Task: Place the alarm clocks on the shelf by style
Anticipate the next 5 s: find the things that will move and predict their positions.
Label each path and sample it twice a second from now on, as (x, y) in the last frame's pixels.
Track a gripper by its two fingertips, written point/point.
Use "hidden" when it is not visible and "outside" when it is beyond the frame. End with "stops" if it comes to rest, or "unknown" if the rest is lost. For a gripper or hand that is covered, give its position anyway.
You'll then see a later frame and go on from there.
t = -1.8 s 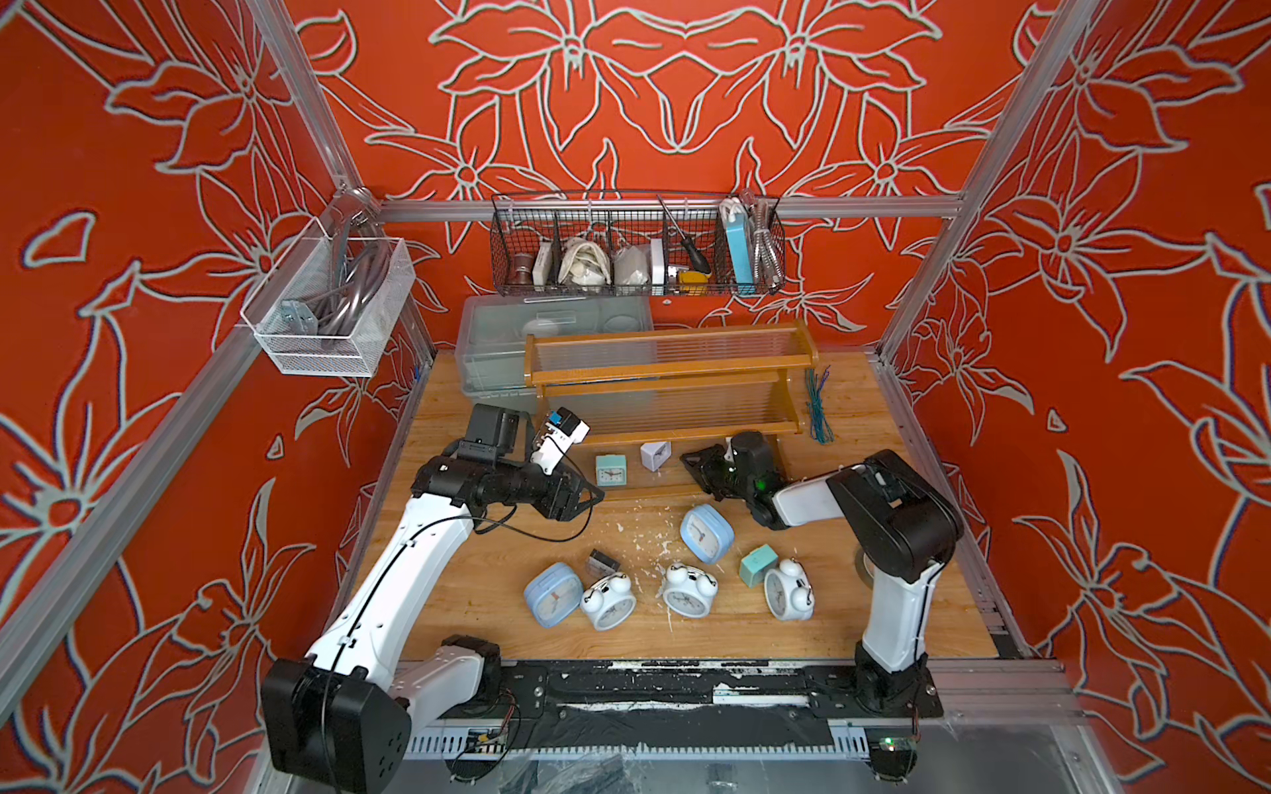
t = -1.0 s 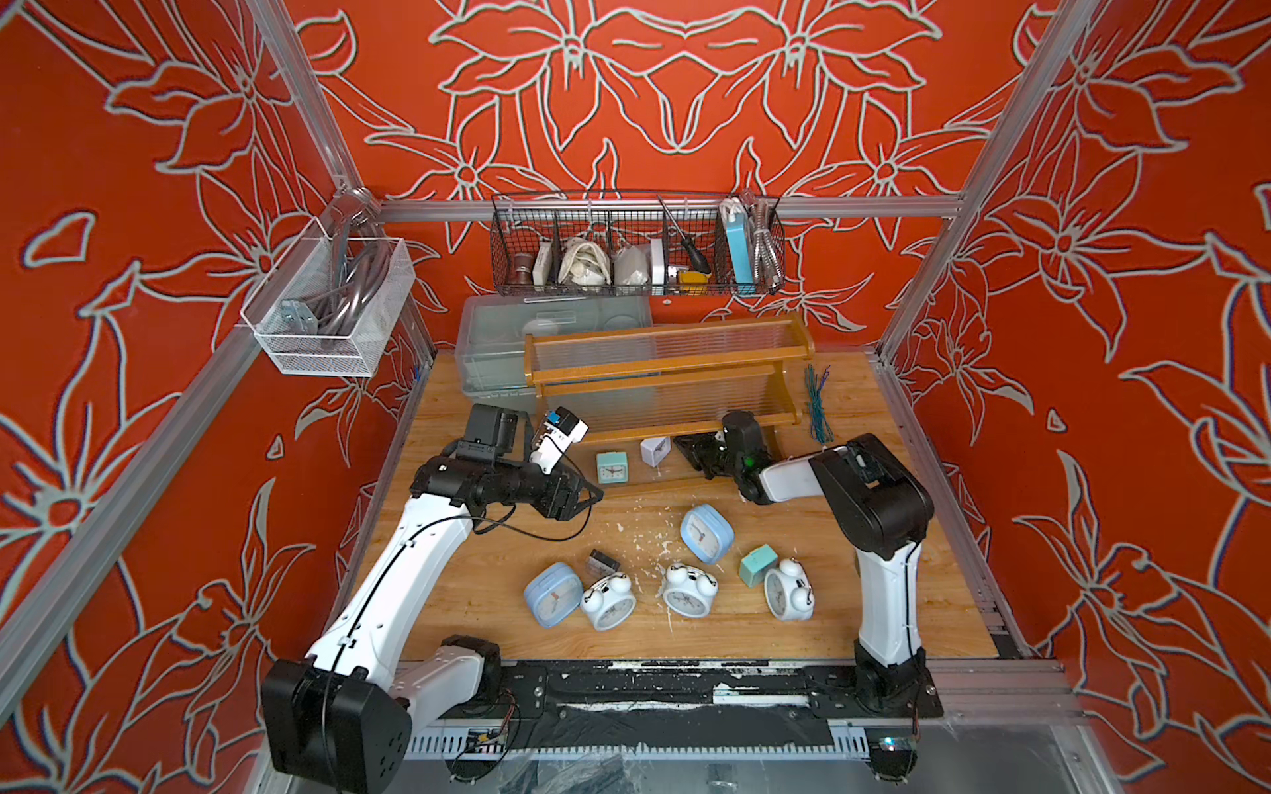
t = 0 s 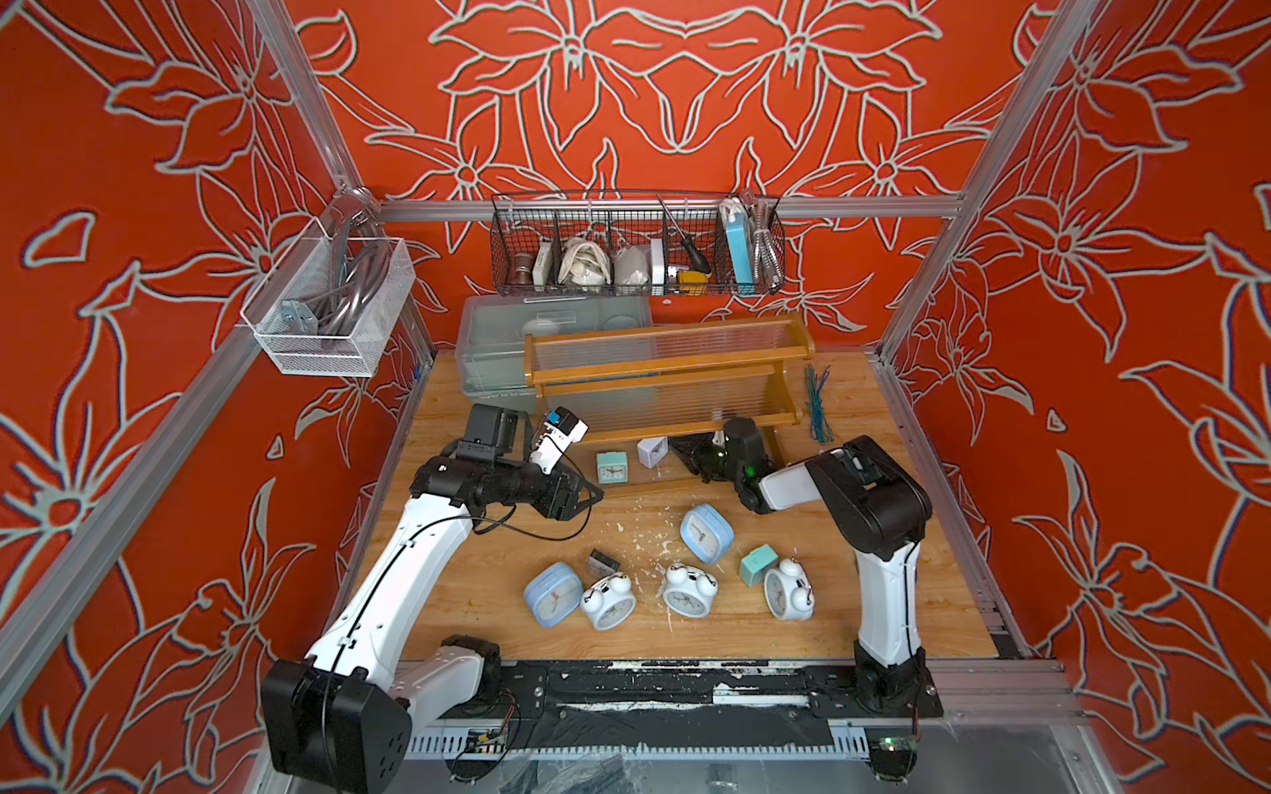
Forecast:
robot's right gripper: (669, 443)/(671, 448) (670, 451)/(674, 456) (672, 455)/(677, 461) (673, 451)/(676, 456) (666, 442)/(669, 447) (663, 443)/(666, 448) (662, 447)/(666, 451) (663, 453)/(667, 457) (672, 462)/(679, 468) (716, 467)/(731, 471) (756, 520)/(789, 520)

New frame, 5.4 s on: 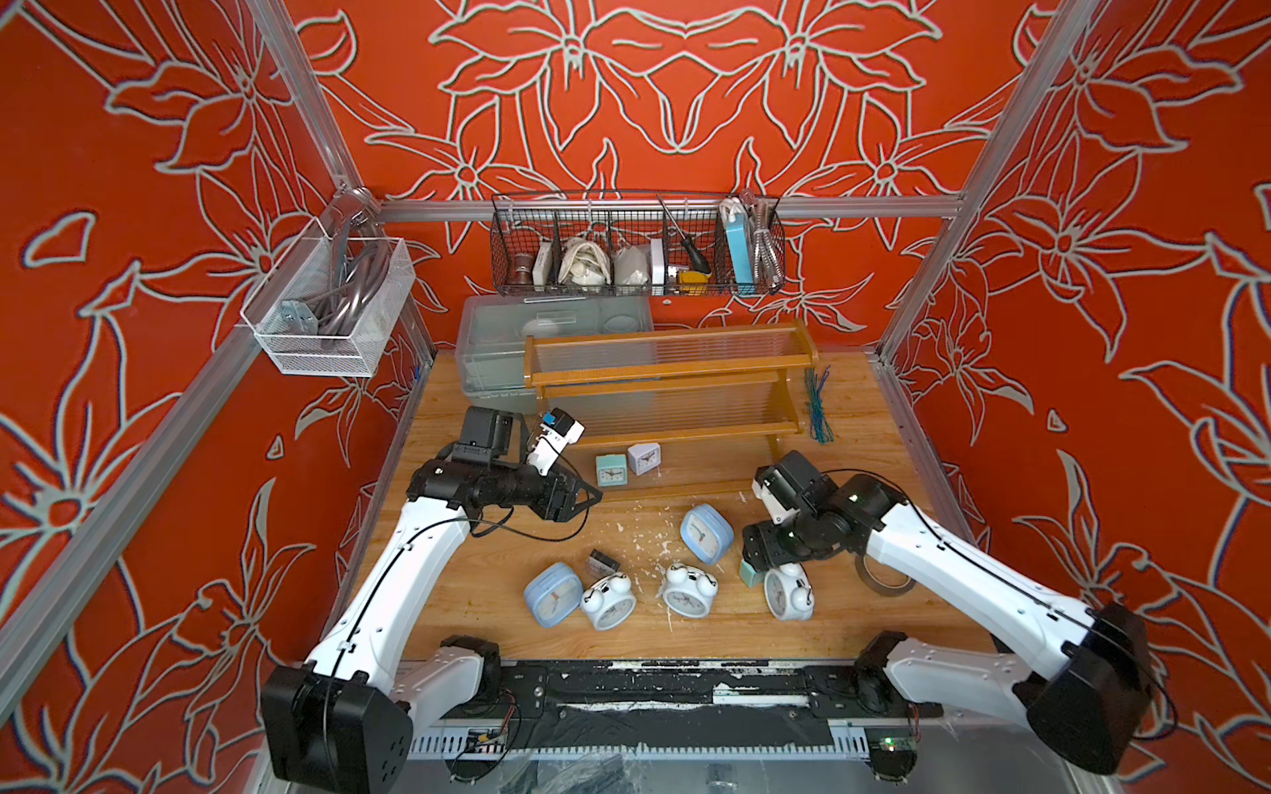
mint square alarm clock: (759, 564) hidden hidden hidden (715, 514) (704, 518) (691, 522) (677, 526) stops
robot's left gripper: (578, 480)/(600, 496) (578, 480)/(600, 496) (578, 480)/(600, 496) (581, 481)/(602, 497) (618, 503)/(635, 530) (650, 512)/(662, 546) (656, 514)/(668, 548) (658, 518)/(666, 541) stops
robot's right gripper: (747, 555)/(790, 545) (742, 570)/(785, 556) (739, 569)/(775, 556) (755, 543)/(788, 535) (724, 509)/(755, 514) (690, 504)/(711, 519) (677, 508)/(696, 525) (670, 511)/(689, 528) (674, 503)/(699, 523) (675, 506)/(702, 525) (670, 504)/(692, 519)

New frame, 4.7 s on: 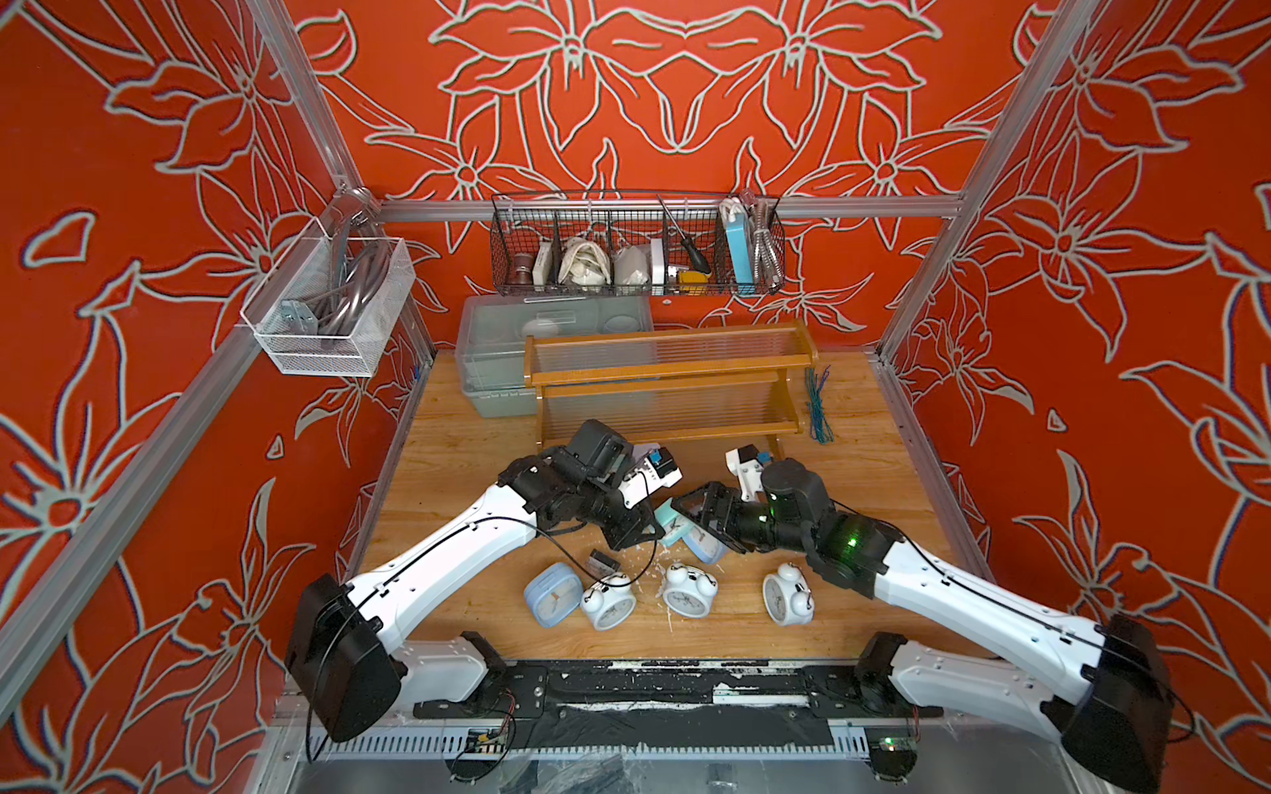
mint square alarm clock: (673, 522) (671, 522) (677, 520) (692, 508) (707, 486) hidden hidden hidden hidden (689, 455) (689, 455)
robot's left gripper: (654, 520)/(662, 534) (653, 519)/(661, 533) (652, 516)/(662, 533) (615, 478)/(634, 498) (605, 475)/(624, 493) (600, 473)/(619, 489) (597, 471)/(616, 487) (595, 470)/(615, 485) (593, 471)/(613, 486) (592, 477)/(611, 494) (585, 501)/(603, 523)
robot's right gripper: (672, 503)/(697, 521) (668, 505)/(689, 520) (668, 506)/(686, 518) (697, 492)/(725, 495) (700, 471)/(730, 470) (689, 453)/(718, 451) (677, 448)/(707, 445) (675, 450)/(705, 446) (672, 453)/(713, 448) (678, 447)/(724, 441) (682, 499)/(718, 482)

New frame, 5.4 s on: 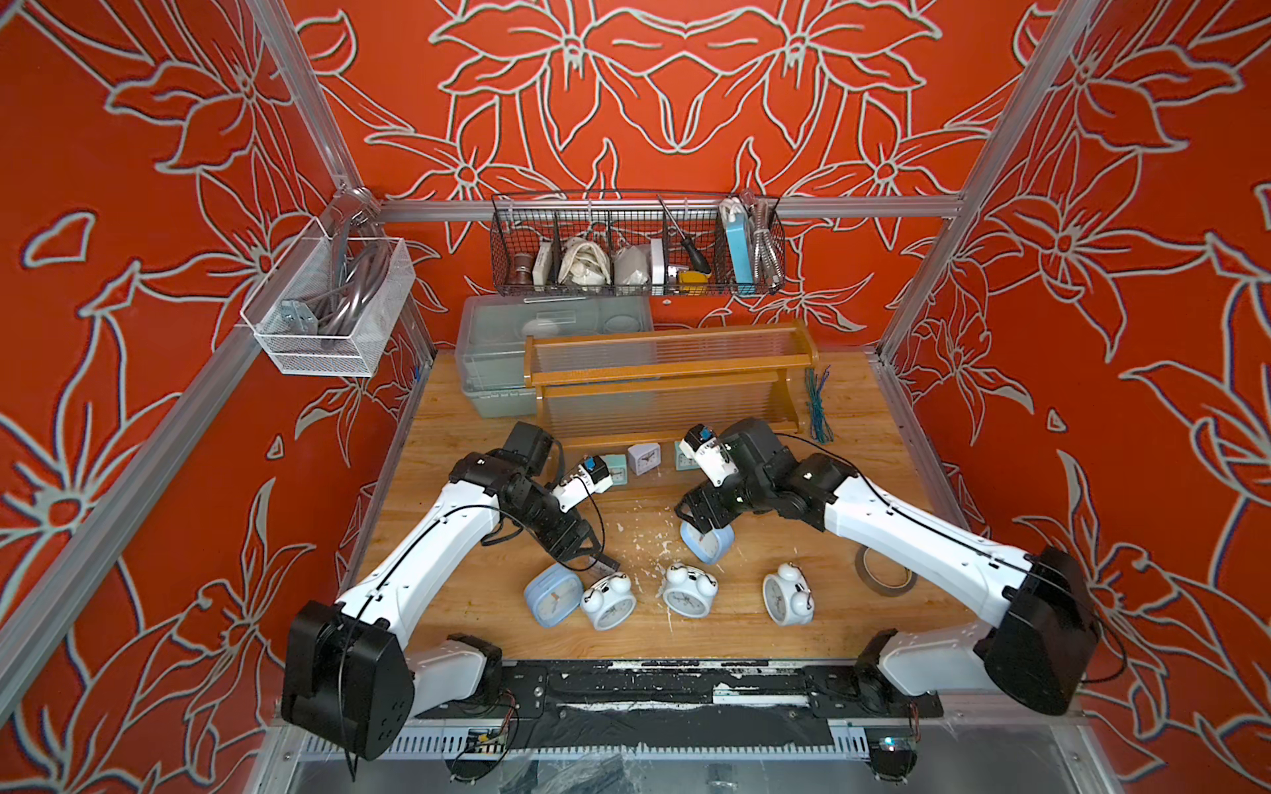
blue rounded alarm clock: (707, 534) (707, 534) (707, 534) (707, 534) (699, 534) (675, 534) stops
robot's left gripper: (580, 523)/(597, 549) (593, 532)/(612, 556) (597, 539)/(616, 563) (599, 535)/(617, 560) (599, 532)/(617, 558) (598, 526)/(616, 551) (593, 525)/(611, 551) (583, 543)/(600, 569) (590, 554)/(605, 579) (596, 545)/(605, 560) (599, 543)/(606, 555)
robot's right gripper: (677, 511)/(706, 490) (680, 527)/(707, 505) (688, 525)/(717, 503) (698, 540)/(731, 519) (695, 535)/(713, 523) (669, 531)/(684, 520) (664, 534)/(680, 521) (662, 534)/(685, 518) (664, 530)/(689, 513) (666, 526)/(690, 510) (671, 525)/(698, 505)

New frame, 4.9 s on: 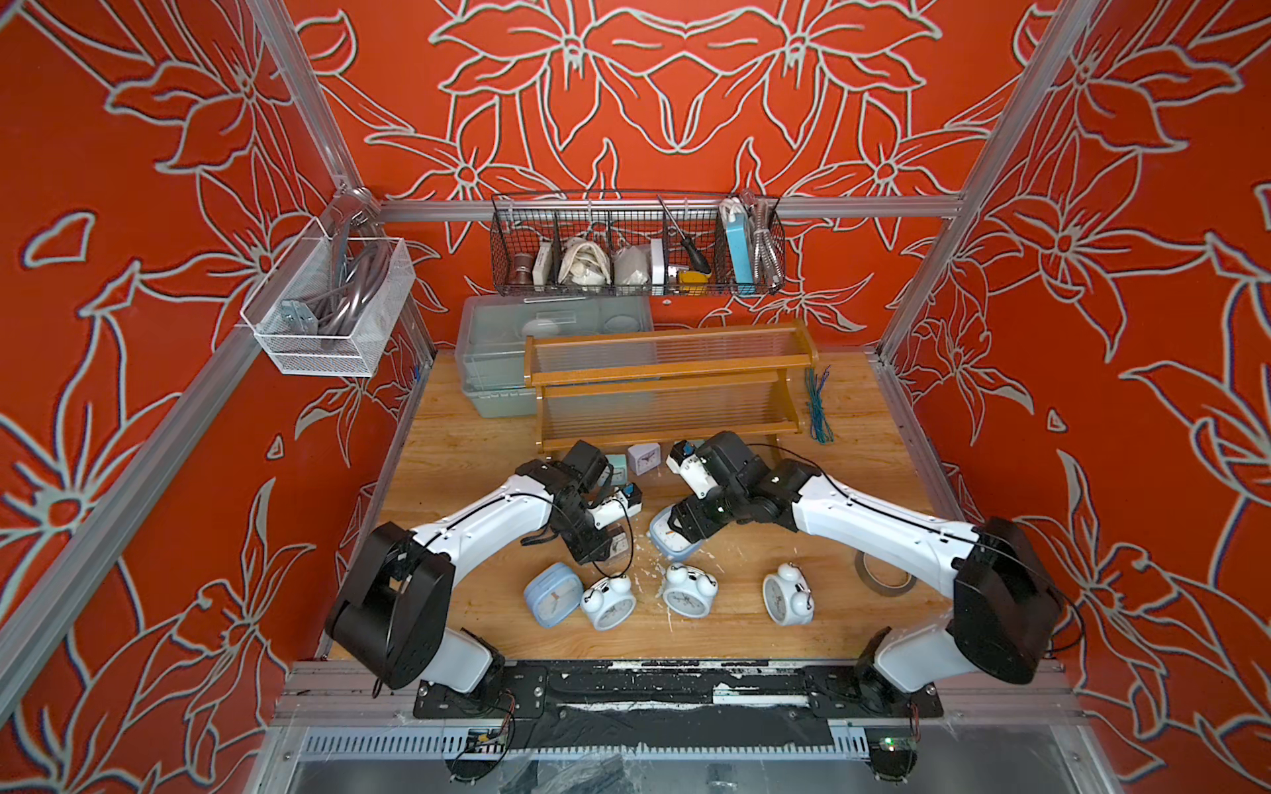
grey square alarm clock: (616, 546) (624, 526) (635, 516) (649, 509) (671, 513) (679, 509) (683, 507) (684, 508) (696, 488) (712, 457) (715, 453)
robot's left gripper: (598, 545)/(605, 557) (611, 524)/(618, 537) (620, 514)/(628, 526) (631, 513)/(640, 525) (652, 503)/(661, 515) (656, 504)/(666, 516) (664, 508)/(675, 519) (664, 507)/(677, 520) (656, 489)/(676, 518) (660, 470)/(679, 500) (668, 471)/(688, 499)
robot's right gripper: (669, 525)/(696, 507) (676, 518)/(704, 497) (677, 524)/(703, 504) (682, 518)/(711, 496) (687, 534)/(718, 508) (680, 526)/(712, 495) (667, 528)/(697, 494) (665, 523)/(688, 496) (678, 513)/(703, 491) (690, 463)/(716, 463) (703, 467)/(729, 471)

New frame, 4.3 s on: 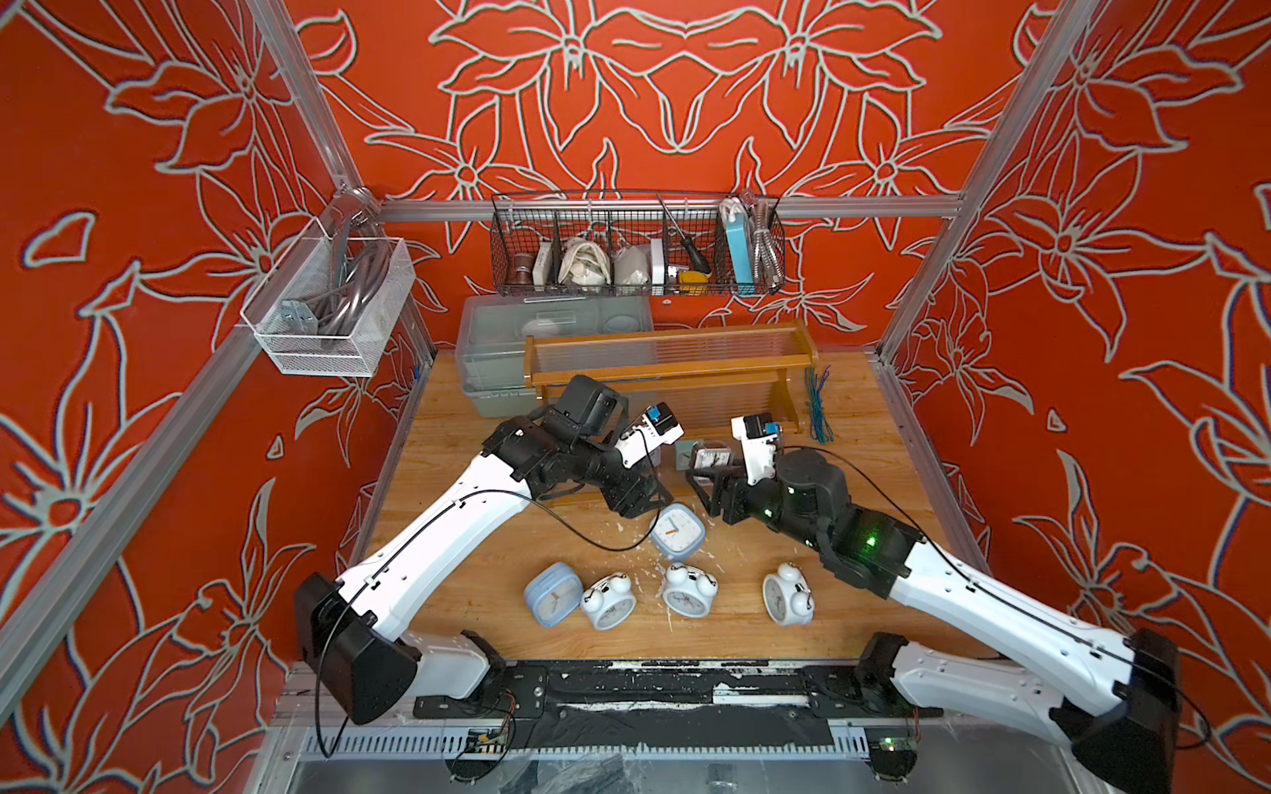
robot's left gripper: (652, 469)/(670, 501) (667, 469)/(686, 497) (678, 468)/(701, 493) (687, 465)/(711, 487) (691, 464)/(712, 480) (690, 462)/(710, 476) (696, 469)/(708, 478) (690, 467)/(699, 476) (686, 469)/(694, 480) stops
robot's right gripper: (688, 472)/(716, 464) (695, 462)/(721, 466) (702, 459)/(724, 470) (699, 447)/(712, 467) (691, 443)/(701, 465) (692, 445)/(695, 469) (692, 450)/(693, 476) (715, 453)/(716, 487) (719, 460)/(726, 499) (702, 452)/(709, 488) (701, 450)/(707, 481)

